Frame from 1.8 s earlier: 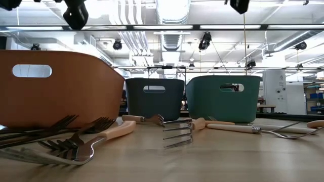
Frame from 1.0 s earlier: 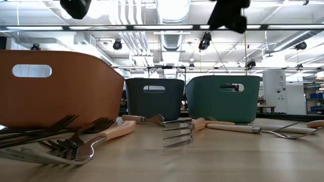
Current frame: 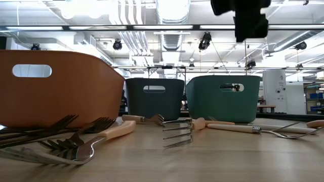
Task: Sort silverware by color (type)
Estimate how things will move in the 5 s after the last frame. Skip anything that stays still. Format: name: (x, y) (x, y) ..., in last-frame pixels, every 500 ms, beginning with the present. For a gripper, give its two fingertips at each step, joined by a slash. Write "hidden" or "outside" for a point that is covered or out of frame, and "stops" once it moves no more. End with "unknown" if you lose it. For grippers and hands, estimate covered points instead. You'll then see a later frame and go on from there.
white-handled fork: (268, 127) (268, 127) (268, 127) (268, 127) (268, 127) (268, 127) (268, 127) (268, 127) (268, 126) (268, 126) (258, 87)
robot's right gripper: (238, 40)/(239, 43) (238, 74)/(240, 75) (257, 96)/(257, 97) (274, 107)/(274, 106) (266, 109)/(265, 109) (255, 111)/(255, 111) (256, 127)/(258, 125) (257, 127)/(258, 125) (255, 129)/(255, 127) (255, 129)/(256, 129) (237, 88)/(237, 88)

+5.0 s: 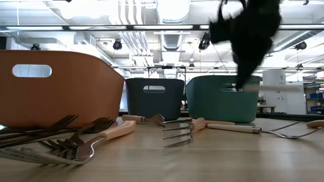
white-handled fork: (258, 87) (176, 41) (170, 43) (173, 47) (162, 53) (154, 70) hidden hidden hidden hidden hidden
robot's left gripper: outside outside outside (112, 6)/(112, 5) outside outside outside outside stops
robot's right gripper: (237, 88)/(237, 88) (168, 39)/(169, 40) (166, 39)/(166, 40) (170, 45)/(171, 46) (158, 47)/(158, 47) (151, 65)/(152, 65) (149, 89)/(150, 89) (154, 91)/(154, 91) (154, 95)/(155, 95) (155, 98)/(156, 98) (153, 97)/(156, 97)

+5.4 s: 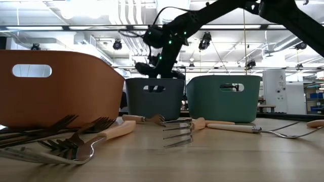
robot's left gripper: outside (109, 4)/(109, 4) (113, 20)/(113, 18) outside outside outside outside outside outside outside outside
robot's right gripper: (151, 91)/(157, 92) (150, 56)/(154, 57) (162, 20)/(164, 22) (170, 11)/(172, 13) (170, 11)/(171, 13) (170, 11)/(172, 13) (171, 13)/(173, 15) (174, 22)/(175, 24) (174, 23)/(175, 25) (174, 21)/(175, 23) (174, 17)/(176, 20)

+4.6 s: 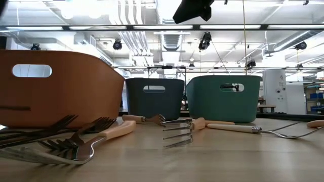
black fork: (8, 108) hidden hidden (87, 15) (69, 58) (61, 76) (56, 83) (55, 83) hidden hidden hidden
robot's left gripper: outside outside outside (89, 20)/(89, 20) (70, 65)/(70, 65) (69, 75)/(69, 75) (61, 85)/(61, 85) (60, 86)/(61, 86) (60, 86)/(61, 86) (60, 86)/(61, 86) (65, 80)/(66, 80)
robot's right gripper: (174, 20)/(175, 22) (176, 18)/(177, 20) (182, 10)/(182, 13) (188, 7)/(187, 10) (185, 12)/(184, 14) (183, 19)/(183, 21) (184, 20)/(183, 21) (184, 20)/(183, 21) (183, 20)/(183, 21) (183, 20)/(183, 21) (183, 23)/(183, 24)

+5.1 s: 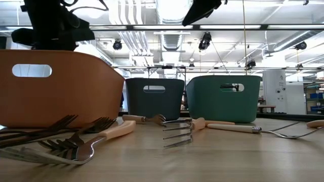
robot's left gripper: (66, 78)/(67, 78) (69, 73)/(70, 73) (85, 55)/(86, 55) (102, 24)/(102, 24) (102, 8)/(102, 8) outside (91, 8)/(91, 8) (93, 10)/(93, 10) (97, 7)/(97, 7) (105, 4)/(105, 4) (106, 10)/(106, 10)
robot's right gripper: (184, 25)/(183, 26) (184, 30)/(184, 30) (184, 30)/(184, 30) (185, 30)/(184, 31) (184, 36)/(184, 36) (182, 34)/(182, 35) (181, 33)/(181, 35) (183, 36)/(183, 38) (187, 35)/(188, 38) (210, 49)/(213, 53) (254, 82)/(256, 84)

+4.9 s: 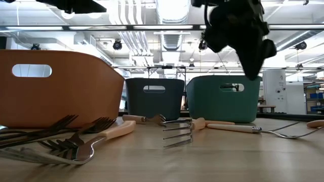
peach-handled fork: (249, 126) (249, 126) (249, 126) (249, 126) (249, 126) (246, 126) (234, 123) (227, 106) (213, 72) (194, 53) (172, 40)
peach-handled fork: (187, 129) (187, 129) (187, 129) (187, 129) (187, 129) (184, 131) (173, 138) stops
robot's right gripper: (252, 77)/(255, 79) (241, 98)/(242, 98) (240, 103)/(243, 104) (237, 116)/(240, 114) (239, 128)/(240, 124) (241, 134)/(241, 133) (238, 128)/(238, 128) (235, 116)/(235, 116) (221, 75)/(221, 76) (190, 52)/(191, 53) (173, 46)/(173, 47)

